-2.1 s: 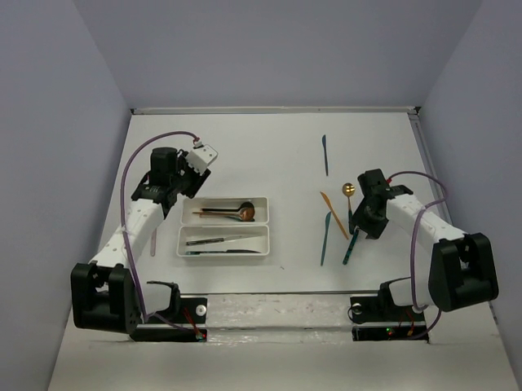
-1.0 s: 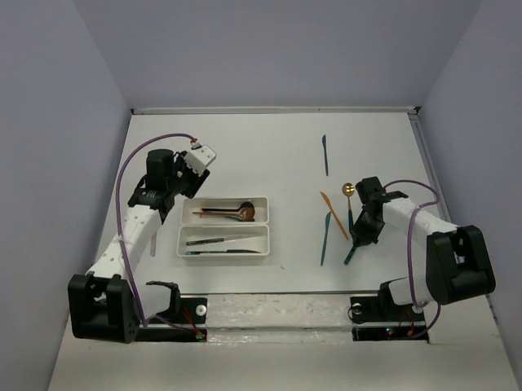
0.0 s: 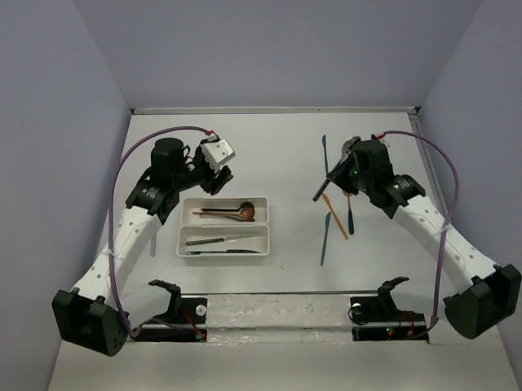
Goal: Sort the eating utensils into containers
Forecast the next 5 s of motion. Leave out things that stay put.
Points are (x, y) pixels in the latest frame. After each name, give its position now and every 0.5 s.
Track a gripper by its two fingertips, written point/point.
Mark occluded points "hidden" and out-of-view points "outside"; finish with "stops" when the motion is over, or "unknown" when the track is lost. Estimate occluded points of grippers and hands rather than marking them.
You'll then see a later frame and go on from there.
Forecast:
silver spoon with teal handle: (336, 169) (293, 161) (273, 160) (264, 161) (250, 173) (230, 197) (228, 207) stops
robot's left gripper: (224, 161)/(234, 176) (261, 176)/(271, 195) (264, 176)/(273, 188) (264, 180)/(264, 180) (220, 187)/(220, 187) (209, 209)/(209, 210) (206, 216)/(206, 217) (206, 203)/(206, 213) (206, 189)/(209, 199) (191, 174)/(199, 184) (190, 176)/(199, 186)
robot's right gripper: (330, 175)/(330, 175) (280, 165)/(280, 166) (266, 168)/(267, 169) (264, 166)/(265, 167) (264, 182)/(271, 184) (286, 179)/(296, 181) (284, 188)/(294, 189) (283, 190)/(293, 191) (312, 186)/(323, 189) (344, 214)/(352, 217) (348, 210)/(348, 210)

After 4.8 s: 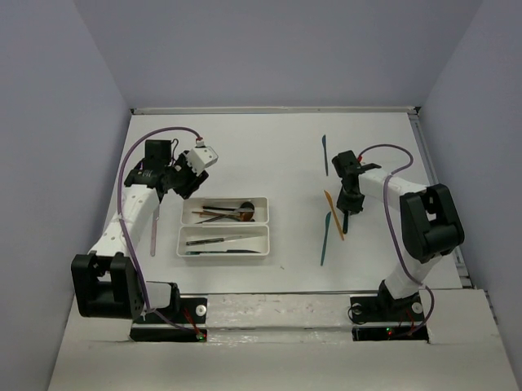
gold spoon with dark green handle: (347, 208) (352, 203) (301, 169) (268, 164) (258, 168) (227, 168) (211, 200) (216, 210) stops
robot's left gripper: (191, 177)/(199, 187) (192, 175)/(200, 186) (239, 173)/(248, 190) (251, 173)/(261, 190) (254, 178)/(256, 181) (228, 178)/(228, 179) (201, 203)/(201, 204) (213, 207)/(213, 208) (212, 197)/(213, 211) (206, 183)/(213, 198) (198, 174)/(210, 187)
robot's right gripper: (346, 211)/(350, 212) (350, 209)/(350, 209) (299, 162)/(299, 162) (261, 170)/(261, 170) (250, 172)/(250, 172) (249, 178)/(265, 180) (289, 192)/(308, 193) (306, 191)/(324, 195) (330, 174)/(342, 178) (340, 182)/(347, 183) (342, 218)/(347, 219)

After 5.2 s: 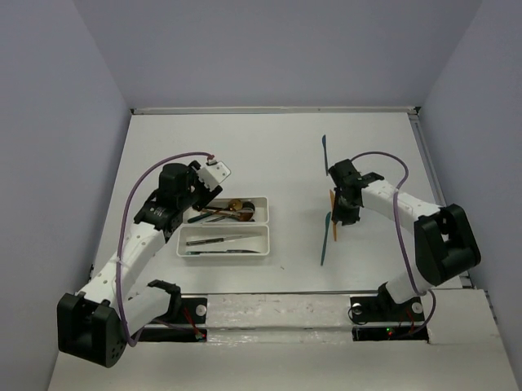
orange plastic knife: (334, 215) (333, 215) (336, 208) (331, 193) (279, 171) (261, 166) (249, 172) (234, 196) (222, 238) (224, 248) (222, 247)
robot's left gripper: (196, 177)/(208, 191) (196, 183)/(208, 197) (195, 183)/(207, 197) (203, 180)/(215, 194) (247, 176)/(257, 193) (256, 176)/(265, 191) (256, 177)/(257, 177) (223, 206)/(223, 207) (215, 237)/(215, 238) (213, 230)/(214, 244) (212, 206)/(219, 222)
robot's right gripper: (337, 222)/(341, 223) (331, 214)/(334, 215) (333, 210)/(333, 210) (342, 184)/(342, 184) (277, 166)/(277, 166) (261, 164)/(261, 164) (254, 166)/(254, 166) (287, 183)/(304, 183) (314, 191)/(333, 195) (318, 211)/(336, 214) (319, 237)/(330, 239)

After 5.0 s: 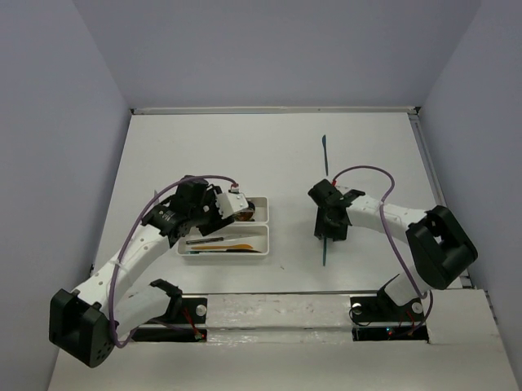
teal plastic knife: (325, 239) (323, 238) (292, 184) (258, 174) (255, 175) (225, 191) (219, 231) (221, 242) stops
robot's left gripper: (212, 206)/(219, 222) (213, 201)/(222, 216) (243, 183)/(252, 200) (256, 180)/(265, 196) (255, 183)/(255, 183) (225, 196)/(225, 196) (216, 232)/(216, 232) (215, 229)/(216, 239) (214, 221)/(216, 235) stops
robot's right gripper: (319, 237)/(330, 239) (323, 235)/(323, 235) (292, 183)/(292, 183) (257, 176)/(257, 176) (254, 177)/(254, 177) (274, 186)/(293, 186) (310, 188)/(330, 192) (325, 158)/(342, 161) (323, 149)/(335, 149) (325, 157)/(334, 158) (324, 153)/(329, 154)

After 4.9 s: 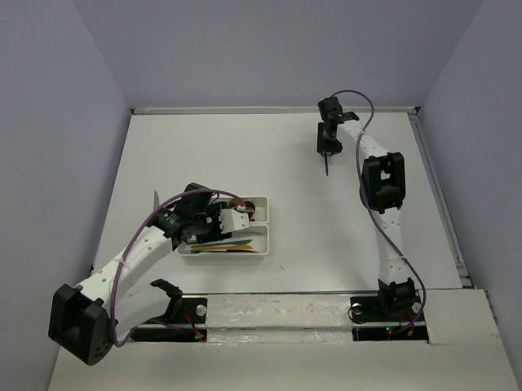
blue plastic knife: (325, 155) (325, 156) (317, 131) (268, 164) (251, 170) (241, 177) (229, 196) (223, 226) (222, 243) stops
robot's left gripper: (214, 218)/(216, 233) (213, 217)/(216, 232) (231, 179)/(240, 194) (252, 173)/(262, 190) (254, 175)/(259, 183) (251, 177)/(251, 177) (224, 207)/(224, 207) (218, 232)/(218, 232) (218, 214)/(224, 230) (197, 168)/(213, 179) (132, 205)/(151, 210)
robot's right gripper: (323, 154)/(331, 154) (327, 156)/(327, 156) (316, 129)/(316, 129) (261, 166)/(261, 166) (248, 170)/(248, 170) (248, 172)/(248, 172) (290, 182)/(311, 181) (302, 193)/(324, 194) (300, 196)/(322, 197) (292, 198)/(312, 199) (289, 203)/(309, 203)

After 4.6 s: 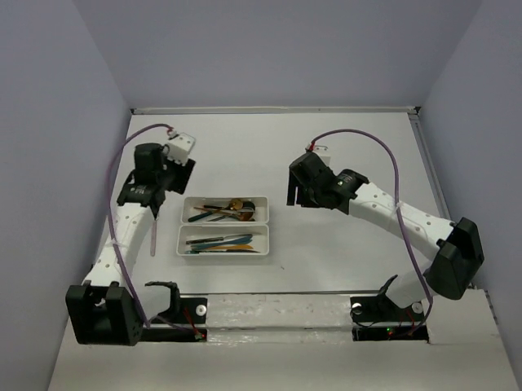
steel knife with pink handle: (154, 223) (154, 223) (154, 222) (152, 217) (150, 204) (178, 189) (219, 210) (226, 237) stops
robot's left gripper: (167, 169)/(185, 177) (135, 214)/(153, 219) (146, 228)/(160, 232) (148, 222)/(148, 222) (143, 211)/(144, 211) (169, 181)/(169, 182) (209, 219)/(209, 220) (214, 238)/(214, 239) (211, 235)/(210, 244) (210, 220)/(211, 232) (139, 167)/(158, 173)
robot's right gripper: (291, 198)/(311, 199) (290, 204)/(309, 204) (290, 206)/(309, 206) (291, 206)/(310, 206) (292, 205)/(311, 205) (299, 203)/(319, 204) (314, 206)/(333, 209) (313, 207)/(332, 210) (313, 207)/(331, 210) (313, 209)/(332, 211) (333, 206)/(352, 212)

